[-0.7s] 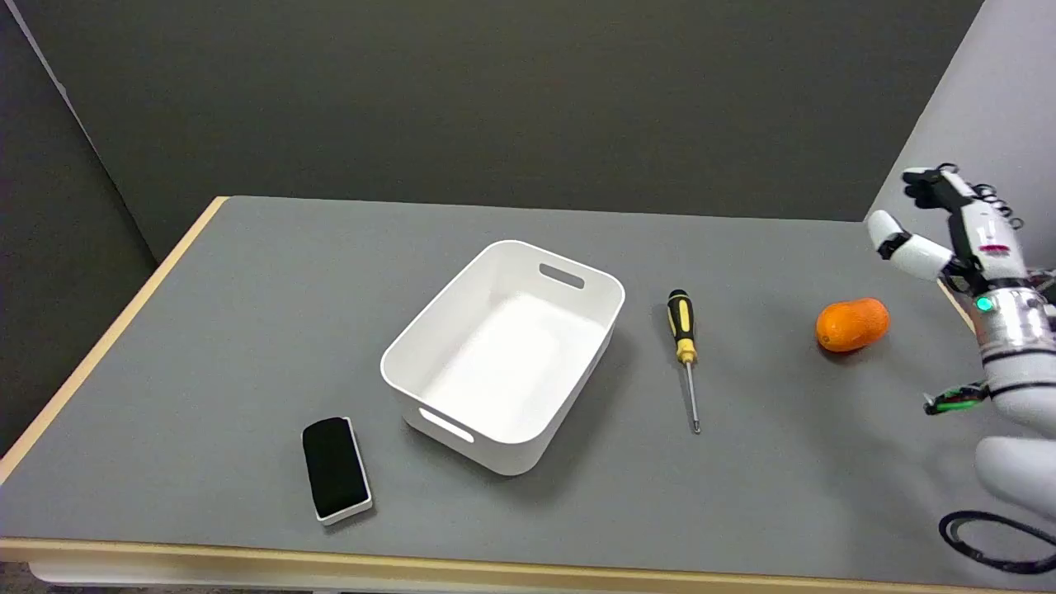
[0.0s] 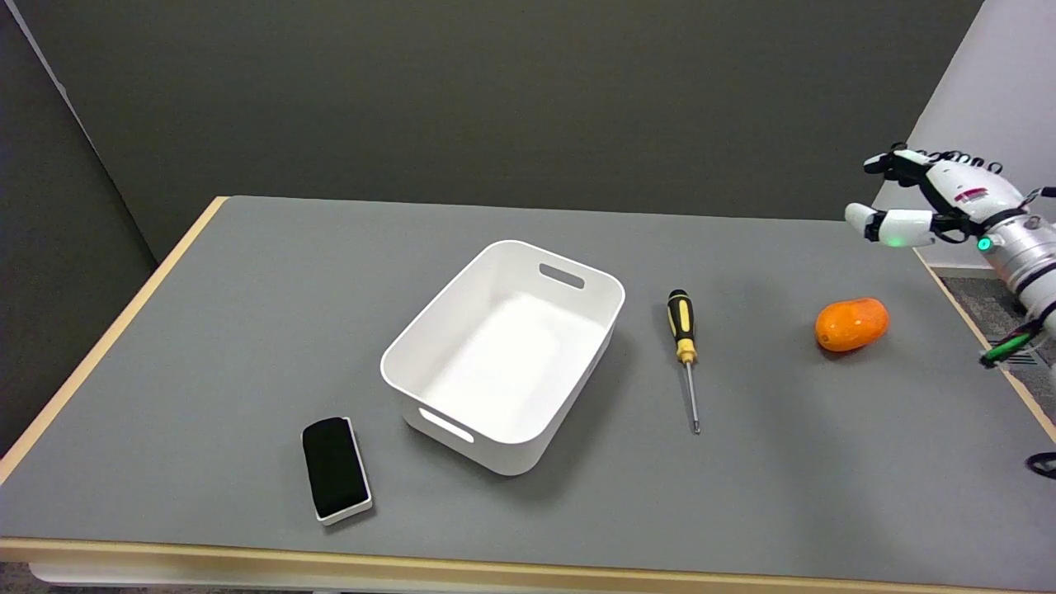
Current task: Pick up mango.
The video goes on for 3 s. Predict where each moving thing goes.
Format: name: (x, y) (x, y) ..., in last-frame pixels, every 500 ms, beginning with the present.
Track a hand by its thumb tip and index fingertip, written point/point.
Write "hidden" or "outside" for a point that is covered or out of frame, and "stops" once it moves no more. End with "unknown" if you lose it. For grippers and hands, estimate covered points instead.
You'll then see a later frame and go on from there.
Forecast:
orange mango: (851, 325) (851, 325) (851, 325) (851, 325) (845, 325) (837, 326) (828, 327)
white robot hand: (850, 213)/(866, 165) (871, 243)/(879, 170) (868, 297)/(863, 214) (865, 351)/(846, 258) (850, 361)/(836, 274) (833, 361)/(826, 283) (815, 361)/(817, 292)

